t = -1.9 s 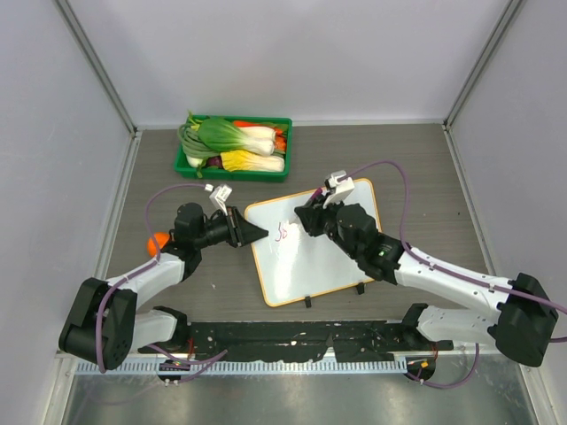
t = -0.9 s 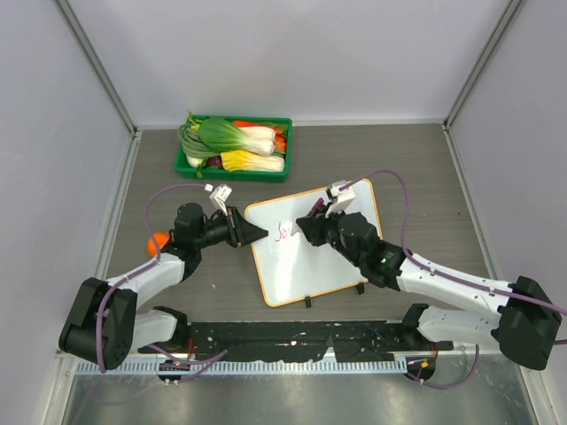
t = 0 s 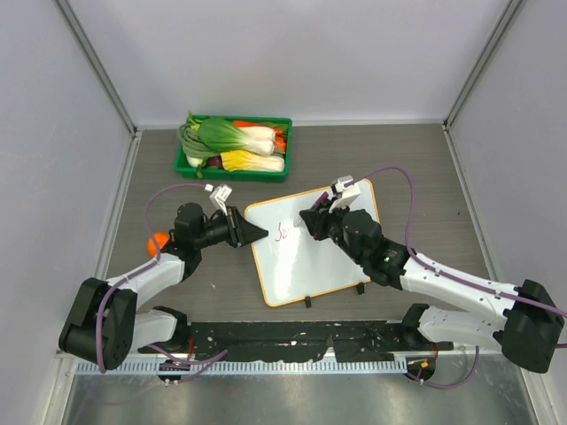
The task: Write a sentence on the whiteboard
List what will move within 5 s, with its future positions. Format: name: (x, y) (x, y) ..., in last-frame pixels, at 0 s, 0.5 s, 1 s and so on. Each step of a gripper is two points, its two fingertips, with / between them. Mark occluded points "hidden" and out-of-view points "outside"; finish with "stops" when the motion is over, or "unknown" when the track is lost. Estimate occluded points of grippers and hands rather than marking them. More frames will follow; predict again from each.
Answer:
marker with magenta cap: (311, 210) (309, 211) (308, 216) (306, 223) (302, 230) (305, 225) (317, 211) (326, 200) (326, 205) stops
robot's right gripper: (302, 212)/(307, 211) (301, 213)/(306, 211) (301, 218)/(306, 217) (300, 226)/(304, 224) (295, 236)/(298, 234) (299, 218)/(303, 217) (312, 206)/(316, 205) (317, 203)/(321, 202) (317, 208)/(321, 207) (318, 215)/(322, 214) (316, 213)/(320, 212)

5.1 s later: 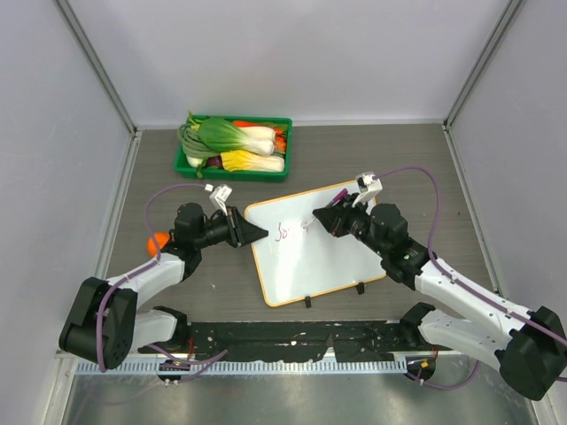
marker with magenta cap: (325, 209) (325, 201) (327, 200) (331, 199) (332, 203) (330, 205) (330, 206) (333, 209) (328, 211) (334, 206) (349, 201)
robot's right gripper: (315, 211)/(319, 210) (316, 203)/(320, 203) (317, 202)/(321, 202) (321, 201)/(325, 200) (324, 206)/(328, 205) (321, 206)/(326, 206) (321, 209)/(325, 208) (325, 211)/(329, 211) (320, 213)/(324, 212) (323, 210)/(327, 210) (340, 202)/(344, 202)

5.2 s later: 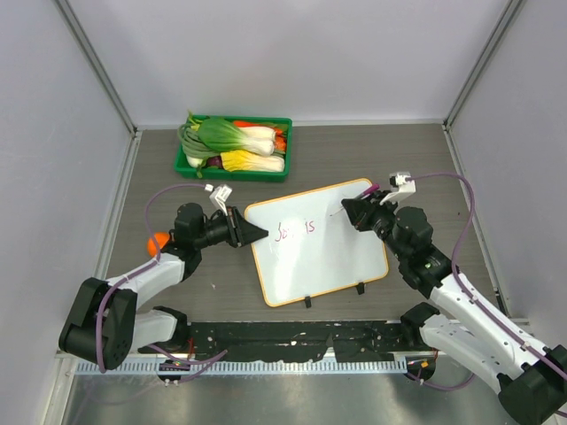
marker with magenta cap: (354, 200) (355, 201) (355, 202) (355, 203) (354, 204) (354, 204) (352, 203) (349, 202) (347, 201) (344, 202) (344, 205)
robot's right gripper: (344, 201)/(348, 201) (345, 202)/(349, 202) (346, 203)/(350, 203) (345, 204)/(349, 203) (345, 205)/(349, 204) (345, 205)/(349, 204) (344, 203)/(349, 203) (339, 203)/(343, 203) (339, 202)/(343, 202) (336, 203)/(340, 202) (334, 208)/(338, 208)

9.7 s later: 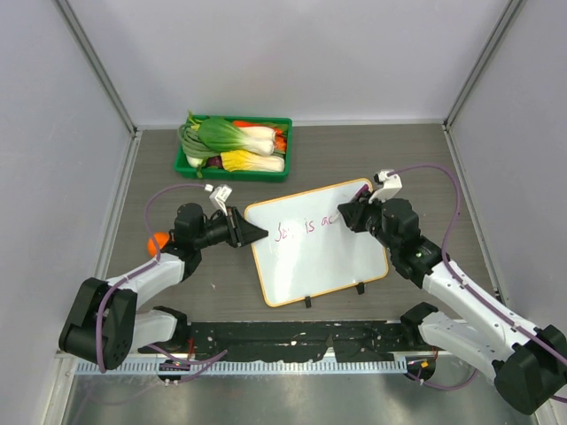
marker with magenta cap: (349, 204) (351, 202) (354, 193) (354, 190) (355, 195) (355, 200) (354, 202) (354, 196) (356, 196) stops
robot's right gripper: (341, 206)/(346, 206) (344, 205)/(348, 205) (346, 195)/(350, 195) (346, 191)/(351, 191) (347, 195)/(351, 195) (347, 203)/(351, 203) (346, 204)/(351, 204) (345, 197)/(350, 198) (347, 197)/(352, 197) (350, 199)/(355, 199) (351, 204)/(356, 204)

